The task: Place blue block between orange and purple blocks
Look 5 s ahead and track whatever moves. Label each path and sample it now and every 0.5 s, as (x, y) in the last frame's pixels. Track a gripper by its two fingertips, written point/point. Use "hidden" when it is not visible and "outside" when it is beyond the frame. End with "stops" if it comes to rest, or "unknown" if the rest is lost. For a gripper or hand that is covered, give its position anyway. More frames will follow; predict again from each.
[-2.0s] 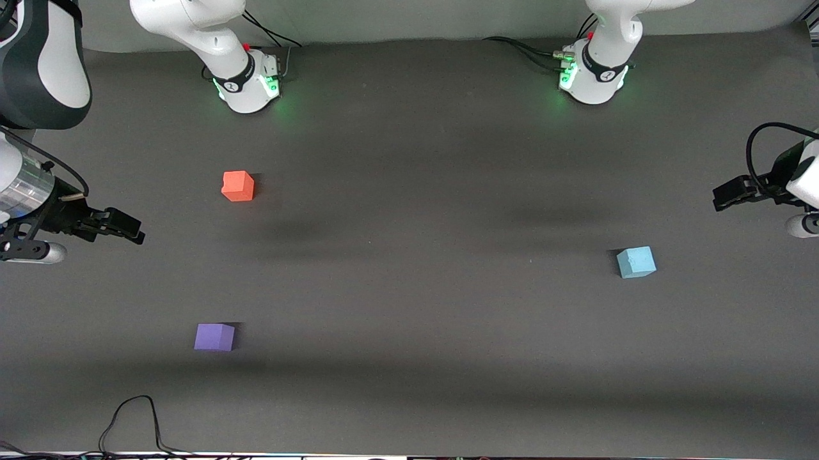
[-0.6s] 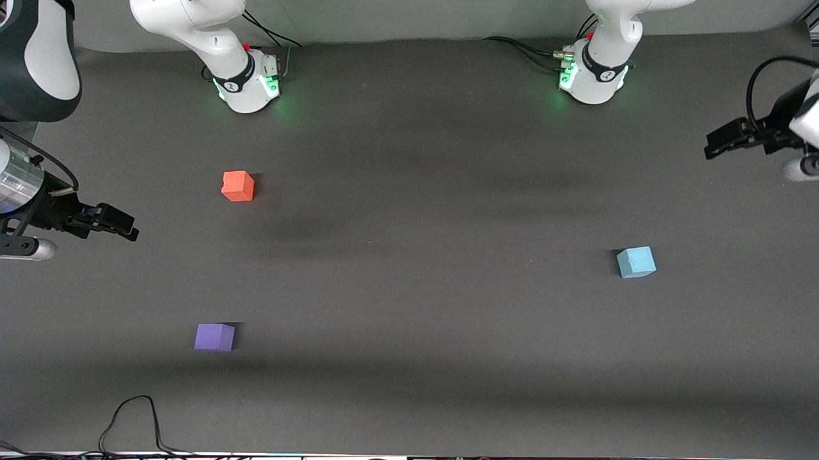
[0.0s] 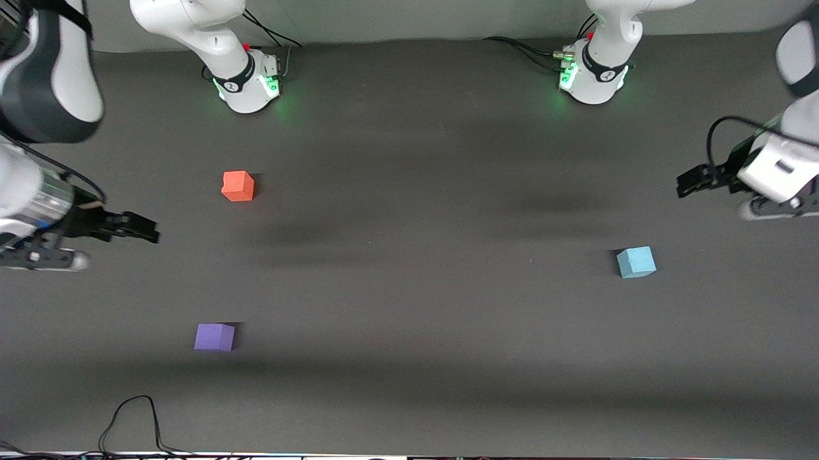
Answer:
light blue block: (636, 262) (636, 262) (636, 262) (641, 258) (667, 226) (730, 140) (618, 149) (489, 179) hidden hidden hidden
robot's left gripper: (681, 194)/(728, 190) (638, 241)/(676, 239) (621, 264)/(655, 263) (621, 266)/(651, 265) (655, 239)/(677, 239) (713, 144)/(742, 142) (586, 148)/(613, 142) (455, 184)/(477, 174) (397, 196)/(415, 186) (383, 203)/(399, 194) (378, 220)/(401, 206)
robot's right gripper: (115, 238)/(158, 239) (191, 248)/(235, 246) (203, 244)/(248, 244) (212, 242)/(258, 241) (218, 240)/(263, 238) (240, 229)/(285, 225) (281, 236)/(321, 232) (290, 240)/(330, 234) (304, 253)/(342, 245) (319, 271)/(355, 263) (318, 257)/(354, 249)

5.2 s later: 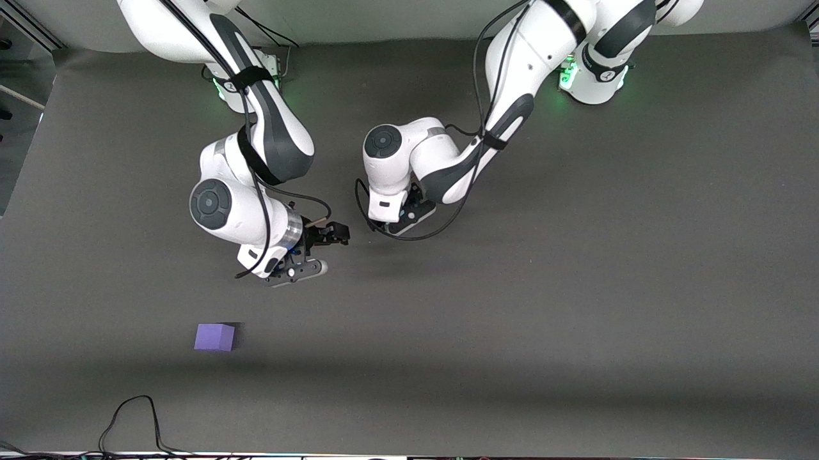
light blue block: hidden hidden hidden (390, 210) (389, 210) (360, 221) (298, 243) (255, 251) (227, 257) stops
robot's left gripper: (382, 227)/(409, 209) (435, 236)/(469, 218) (591, 257)/(633, 243) (663, 249)/(709, 236) (693, 212)/(747, 203) (719, 206)/(774, 197) (720, 207)/(775, 197) (713, 204)/(767, 195) (708, 195)/(762, 187) (706, 193)/(761, 185) (703, 189)/(758, 181)
robot's right gripper: (311, 251)/(346, 242) (336, 237)/(368, 224) (384, 206)/(412, 189) (374, 214)/(402, 198) (373, 219)/(400, 204) (371, 220)/(388, 212) (283, 252)/(303, 249) (210, 260)/(229, 258) (220, 262)/(237, 260) (220, 263)/(238, 260) (211, 264)/(242, 260)

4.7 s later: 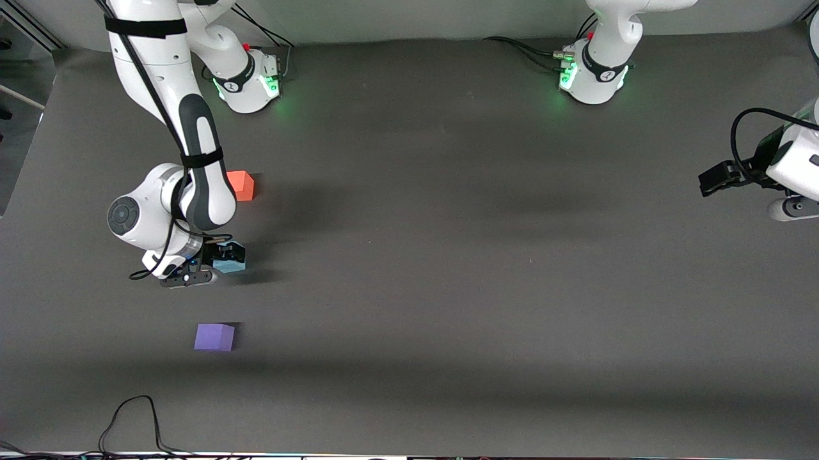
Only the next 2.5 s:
robot's right gripper: (215, 263)/(241, 260) (210, 268)/(241, 264) (208, 268)/(240, 260) (189, 240)/(227, 231) (132, 201)/(175, 192) (101, 162)/(149, 156)

